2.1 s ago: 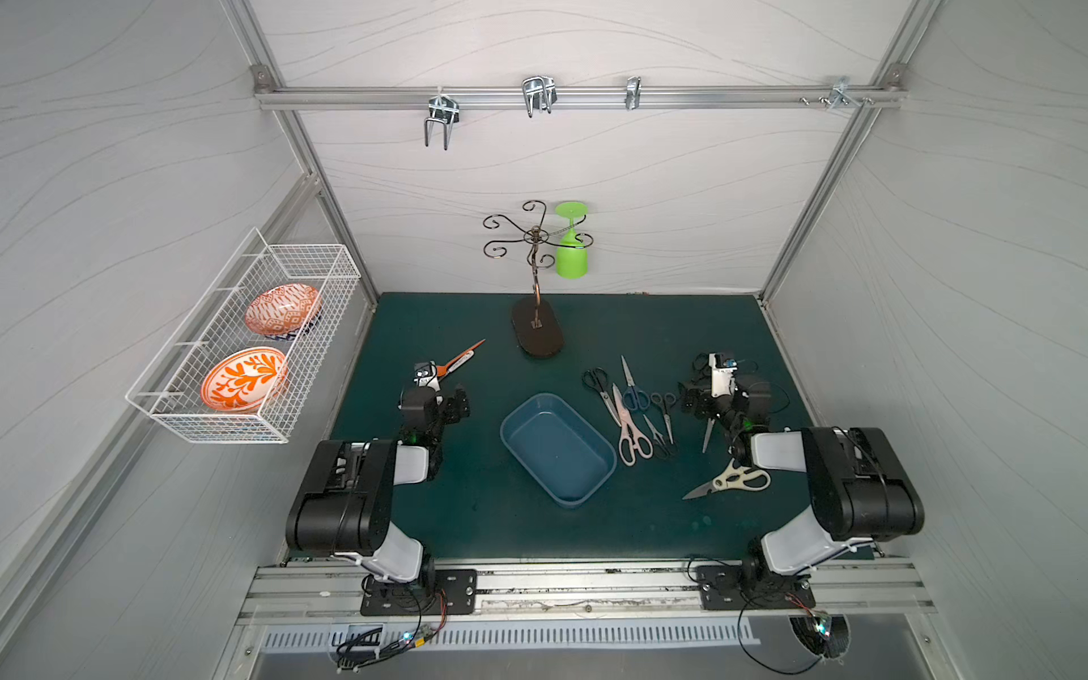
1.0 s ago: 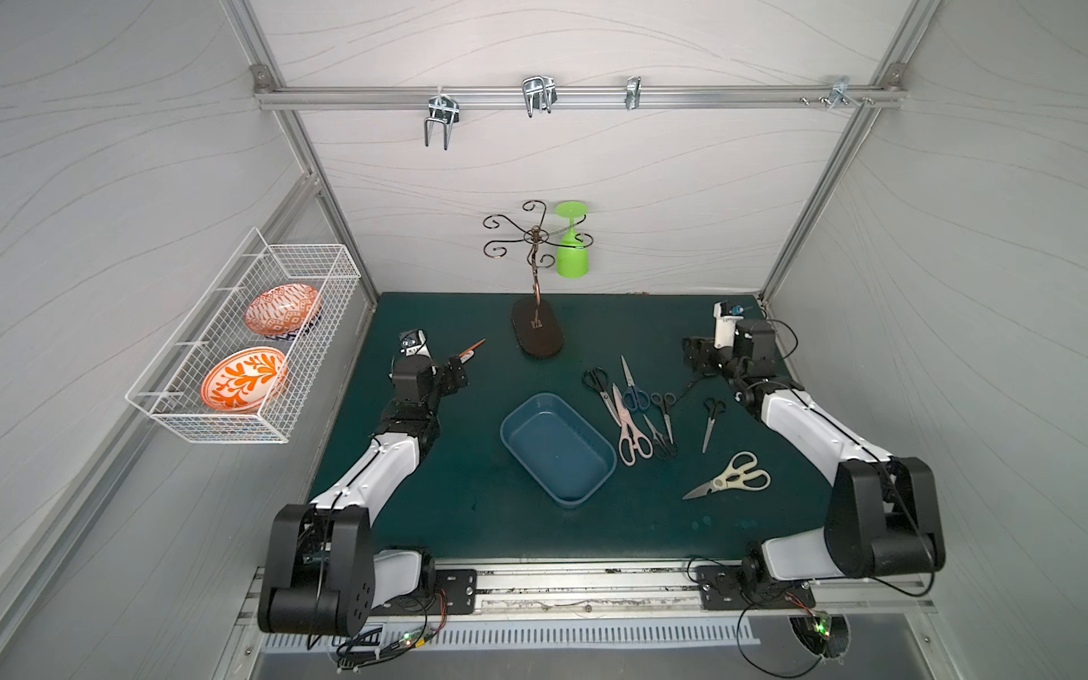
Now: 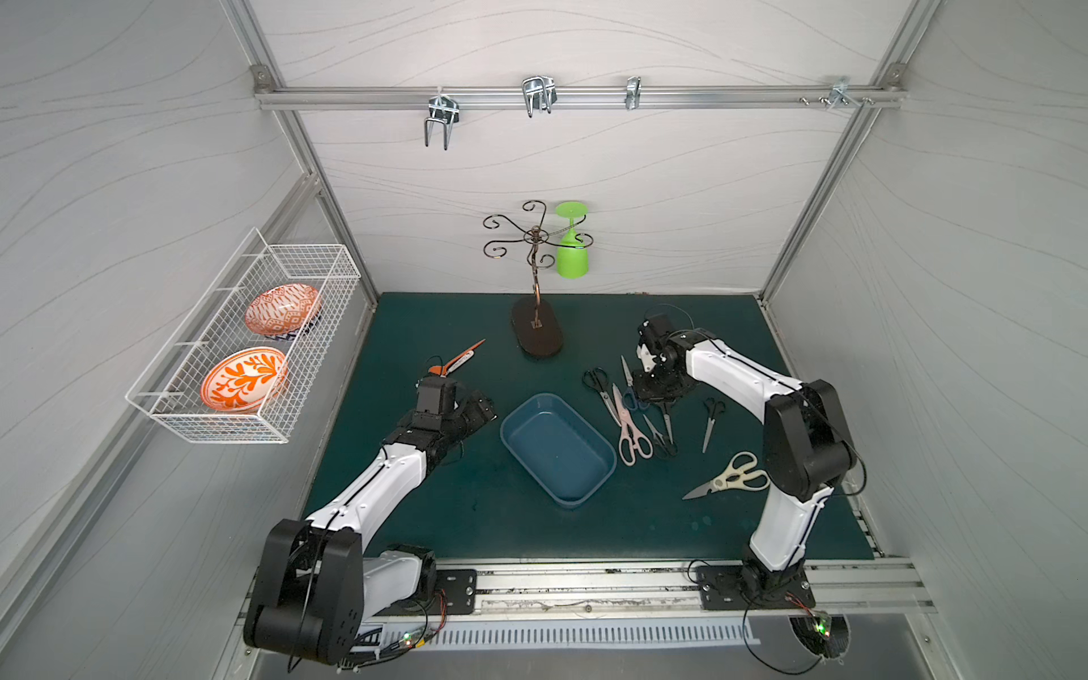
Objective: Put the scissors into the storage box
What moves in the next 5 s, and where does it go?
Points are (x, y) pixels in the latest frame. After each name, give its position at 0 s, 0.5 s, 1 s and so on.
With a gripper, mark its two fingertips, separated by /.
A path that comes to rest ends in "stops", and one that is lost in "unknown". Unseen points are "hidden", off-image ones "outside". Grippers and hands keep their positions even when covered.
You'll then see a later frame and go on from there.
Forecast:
blue-handled scissors: (632, 389) (632, 389) (632, 389) (632, 389) (630, 383) (622, 375) (578, 447) (562, 461) hidden (559, 466) (559, 466)
left gripper: (490, 403)/(495, 416) (490, 404)/(496, 417) (490, 405)/(496, 418) (490, 405)/(496, 418) (488, 404)/(494, 417) (481, 401)/(488, 414) (462, 393)/(469, 405) stops
right gripper: (636, 396)/(651, 393) (631, 398)/(646, 397) (630, 400)/(641, 398) (631, 401)/(639, 399) (630, 398)/(637, 396) (627, 397)/(633, 394) (593, 474)/(599, 469) (572, 480)/(579, 475) (564, 482)/(575, 475) (585, 442)/(598, 436) (628, 395)/(642, 392)

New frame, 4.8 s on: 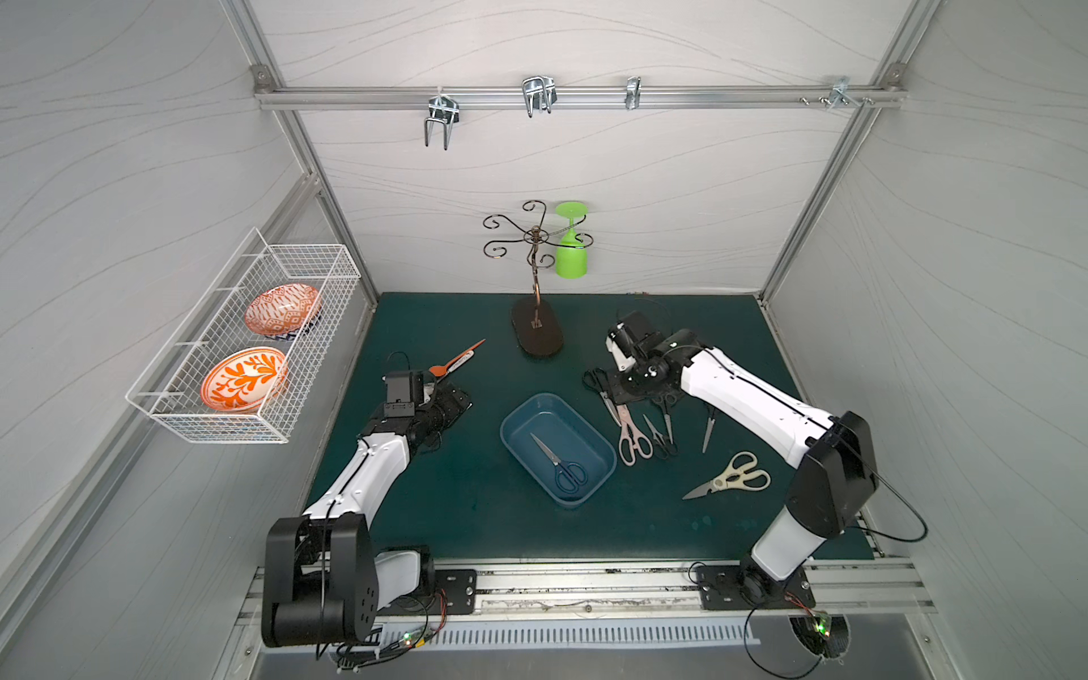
slim black-handled scissors: (665, 411) (665, 411) (665, 411) (665, 411) (665, 411) (666, 410) (668, 410) (641, 406) (586, 440) (565, 454) (557, 460)
right gripper: (612, 399)/(626, 394) (646, 389)/(661, 389) (645, 400)/(662, 400) (648, 401)/(663, 401) (650, 401)/(661, 401) (652, 400)/(660, 400) (653, 399)/(660, 399) (624, 399)/(631, 397) (567, 439)/(574, 434) (542, 456)/(549, 450) (535, 460)/(544, 454)

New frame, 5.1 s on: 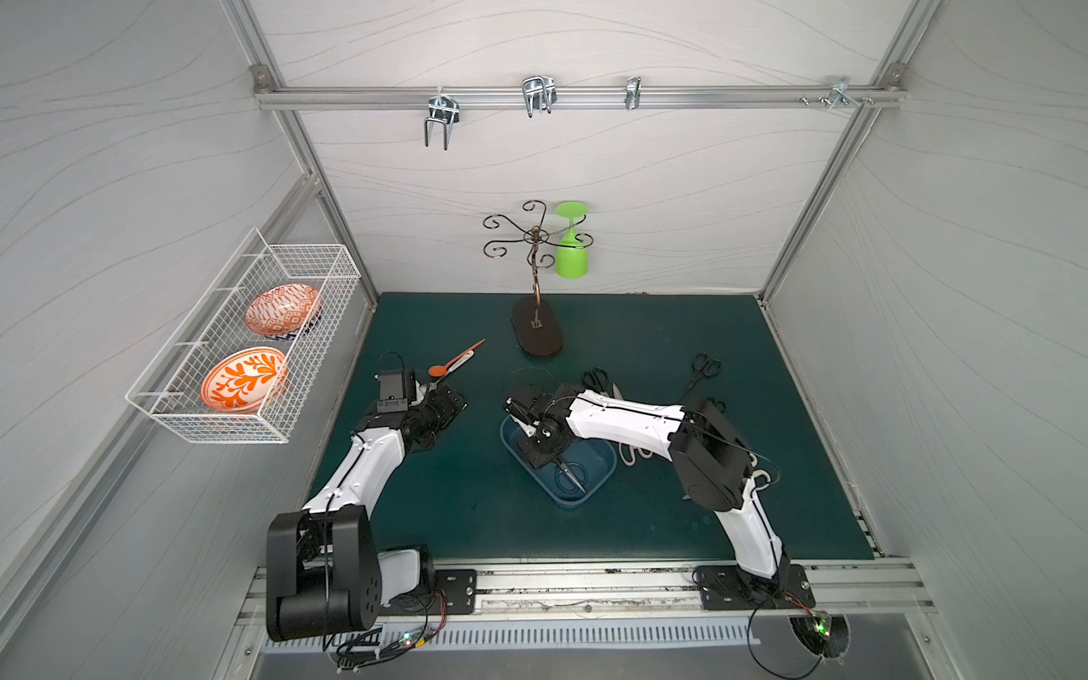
left gripper: (461, 394)/(466, 406) (463, 394)/(468, 406) (482, 391)/(487, 404) (510, 395)/(513, 411) (508, 401)/(511, 416) (507, 401)/(510, 416) (507, 401)/(510, 416) (506, 401)/(509, 416) (505, 401)/(508, 416) (505, 401)/(508, 416) (497, 397)/(501, 412)
right gripper: (534, 461)/(544, 454) (548, 449)/(562, 443) (631, 428)/(646, 428) (677, 434)/(692, 436) (665, 441)/(681, 443) (659, 444)/(674, 446) (664, 439)/(677, 441) (665, 442)/(677, 443) (665, 445)/(674, 445) (666, 442)/(673, 442) (654, 433)/(661, 433)

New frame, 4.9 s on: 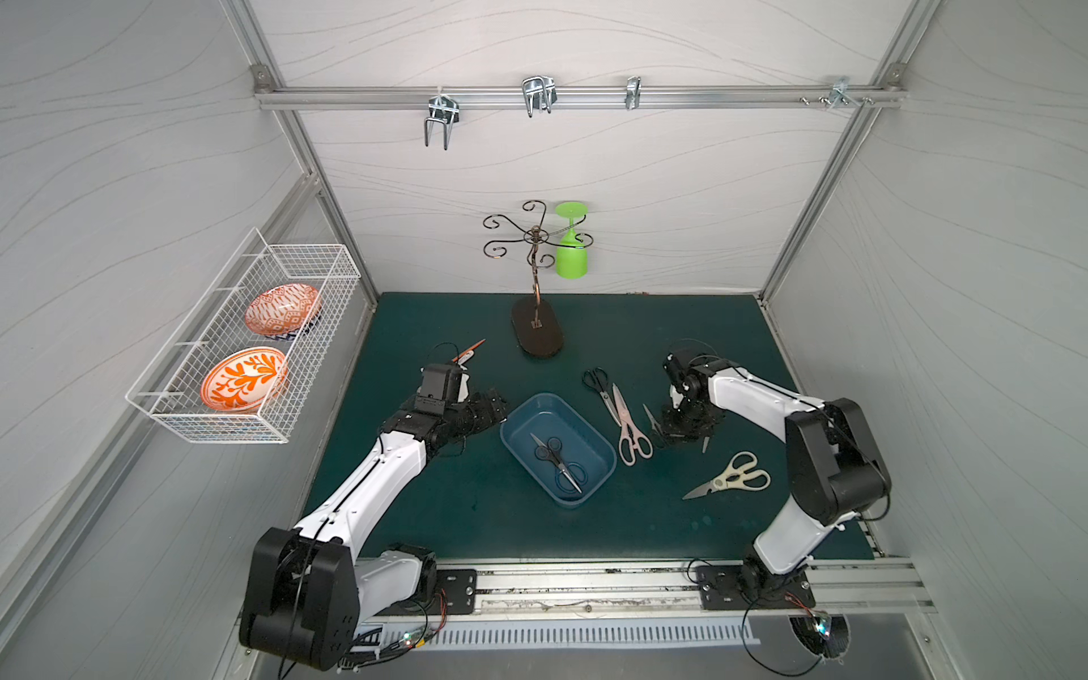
small black-handled scissors: (658, 427) (598, 410) (565, 450) (555, 463) stops
pink scissors: (629, 430) (629, 430) (629, 430) (629, 430) (629, 430) (629, 430) (629, 430) (629, 430) (630, 430) (632, 418) (598, 412)
left gripper: (503, 398)/(507, 413) (473, 393)/(478, 406) (459, 389)/(464, 401) (457, 388)/(462, 399) (474, 389)/(478, 402) (504, 395)/(508, 409) (507, 398)/(510, 411) (505, 398)/(509, 411) (505, 398)/(508, 411) (503, 396)/(507, 410) (475, 391)/(480, 405)
right gripper: (665, 435)/(672, 435) (614, 427)/(620, 423) (578, 459)/(584, 454) (565, 457)/(576, 451) (609, 427)/(623, 426) (647, 427)/(662, 428) (645, 444)/(659, 444) (644, 446)/(655, 446) (646, 445)/(653, 444) (649, 434)/(656, 433) (622, 435)/(629, 432)

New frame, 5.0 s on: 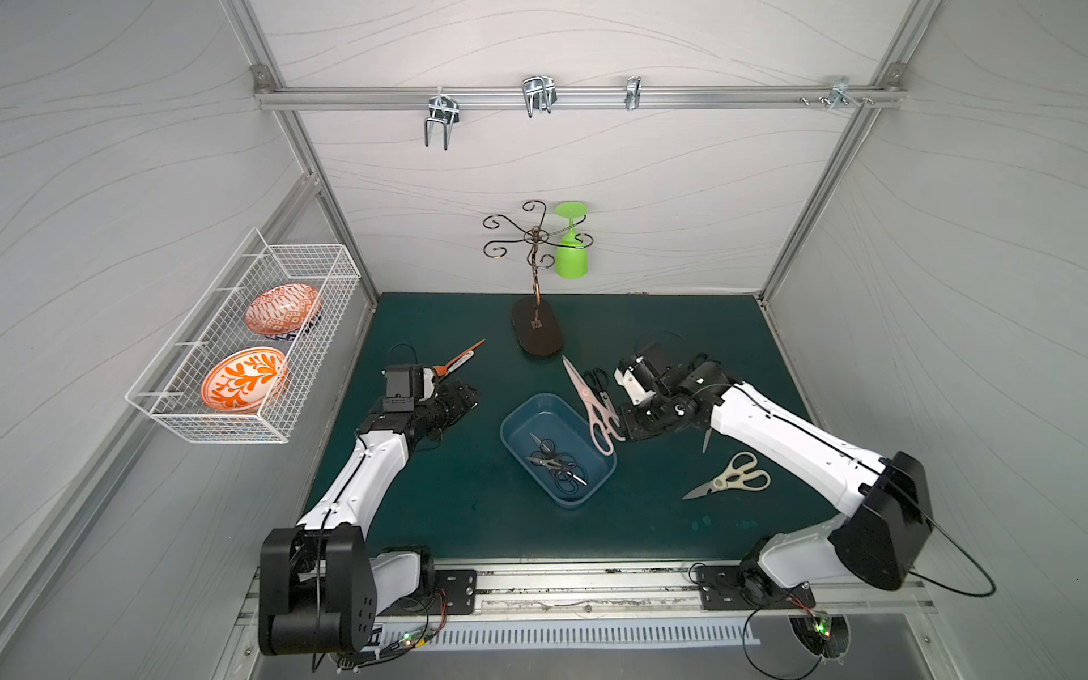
pink scissors: (595, 411) (573, 440) (561, 459) stops
left gripper: (473, 391)/(478, 405) (468, 391)/(473, 405) (466, 391)/(471, 405) (467, 391)/(472, 405) (480, 392)/(484, 406) (492, 395)/(495, 409) stops
right gripper: (620, 435)/(627, 432) (598, 454)/(605, 450) (585, 468)/(593, 463) (578, 457)/(590, 452) (588, 410)/(602, 410) (589, 381)/(604, 383) (581, 376)/(596, 378) (575, 382)/(591, 382) stops

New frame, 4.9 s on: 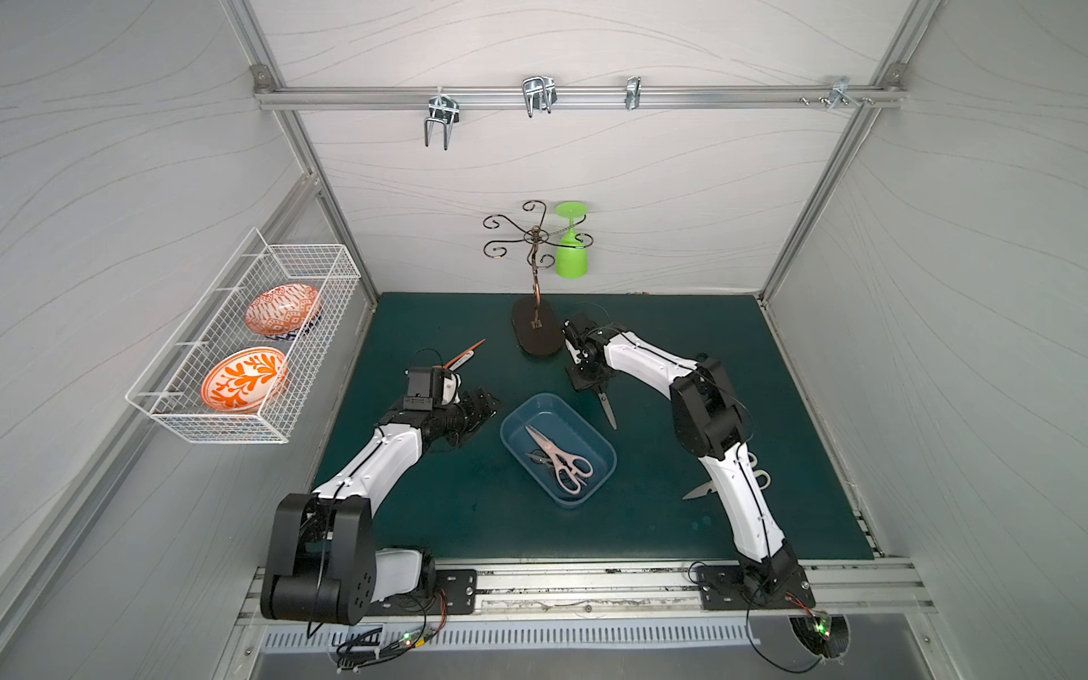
large black-handled scissors: (602, 393) (605, 394) (599, 405) (566, 447) stops
right gripper: (580, 386)/(587, 382) (580, 388)/(587, 384) (572, 400)/(578, 396) (539, 444)/(546, 439) (534, 449)/(547, 442) (559, 401)/(573, 396) (633, 381)/(646, 385) (697, 363)/(709, 374) (707, 358)/(718, 370) stops

